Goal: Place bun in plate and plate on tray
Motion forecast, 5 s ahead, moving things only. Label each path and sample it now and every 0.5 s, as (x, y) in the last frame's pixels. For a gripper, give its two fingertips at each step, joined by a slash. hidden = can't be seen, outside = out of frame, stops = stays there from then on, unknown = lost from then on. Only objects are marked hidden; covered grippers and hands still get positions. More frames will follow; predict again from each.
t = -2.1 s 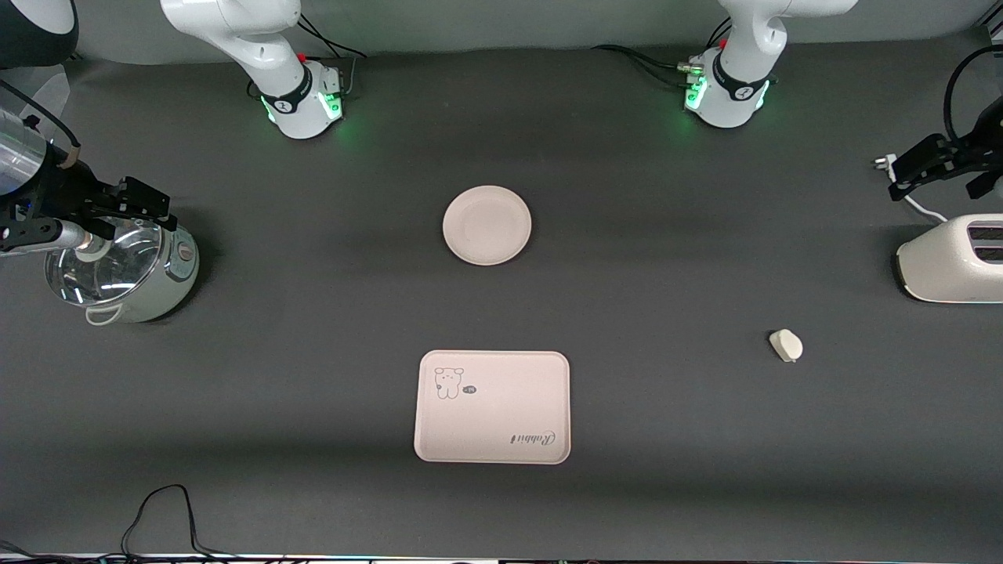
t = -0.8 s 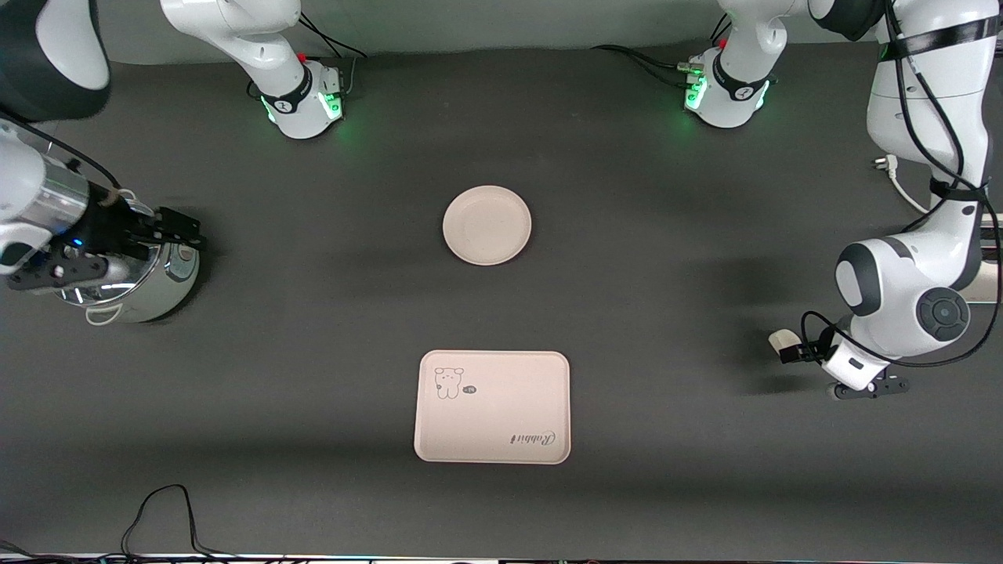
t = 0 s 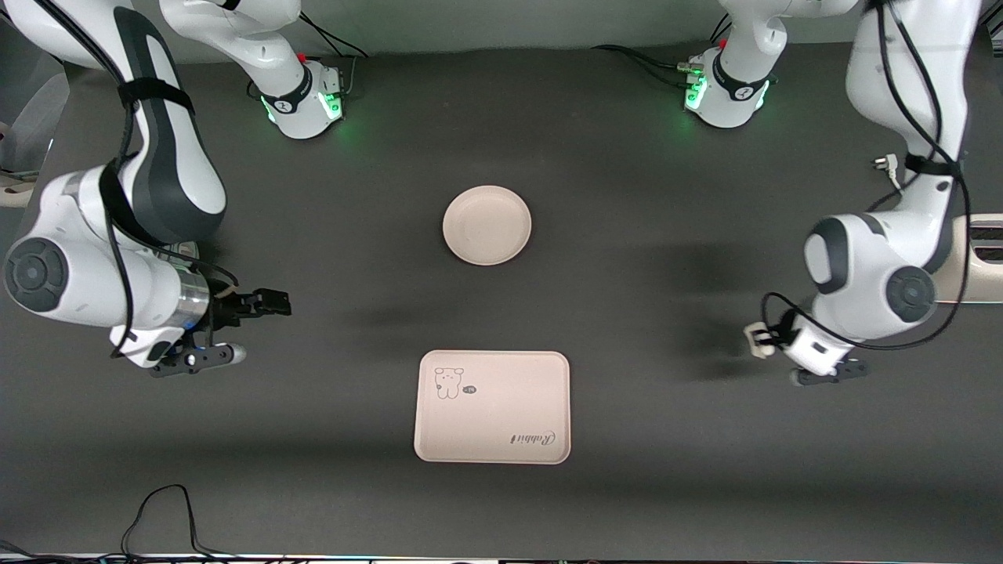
white bun: (760, 340) (588, 284) hidden hidden hidden hidden hidden (495, 213) stops
robot's left gripper: (756, 342)/(762, 341) (573, 270)/(576, 269) (489, 230)/(492, 229) (473, 227)/(505, 221) (477, 218)/(517, 209) (470, 226)/(511, 215) (558, 242)/(609, 228) (831, 301)/(902, 294) (893, 239)/(966, 240) (887, 227)/(961, 232) (882, 232)/(955, 236)
robot's right gripper: (241, 320)/(288, 310) (295, 318)/(336, 317) (298, 309)/(337, 310) (302, 296)/(340, 298) (314, 280)/(352, 280) (314, 281)/(352, 282) (337, 274)/(374, 273) (389, 246)/(425, 243) (417, 230)/(451, 226) (434, 226)/(462, 224) (452, 226)/(453, 226)

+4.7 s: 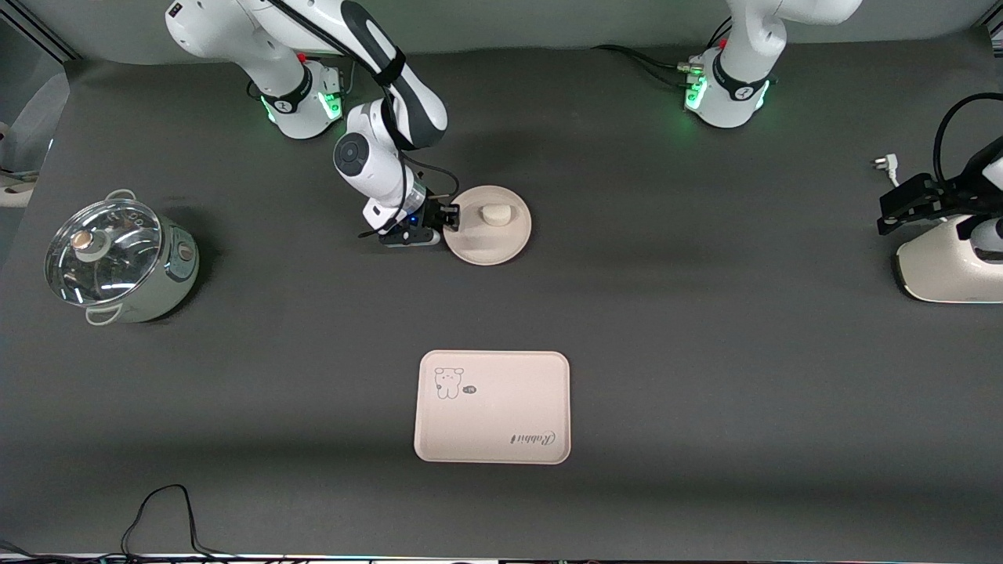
white bun: (495, 213) (506, 216) (500, 231) (487, 256) (481, 313) (499, 390) (509, 408) stops
round beige plate: (487, 224) (495, 227) (488, 242) (472, 268) (463, 327) (482, 404) (494, 419) stops
robot's left gripper: (883, 228)/(957, 233) (881, 234)/(953, 238) (879, 238)/(951, 242) (871, 254)/(943, 258) (873, 243)/(942, 248) (872, 258)/(940, 263) (852, 265)/(918, 270) (827, 260)/(892, 266) (834, 259)/(899, 265) stops
robot's right gripper: (440, 229)/(456, 228) (453, 226)/(455, 226) (443, 237)/(445, 237) (422, 262)/(424, 262) (407, 323)/(408, 323) (432, 395)/(433, 395) (448, 403)/(449, 404) (446, 404)/(450, 406) (436, 401)/(460, 408) (378, 373)/(416, 379) (267, 314)/(314, 311)

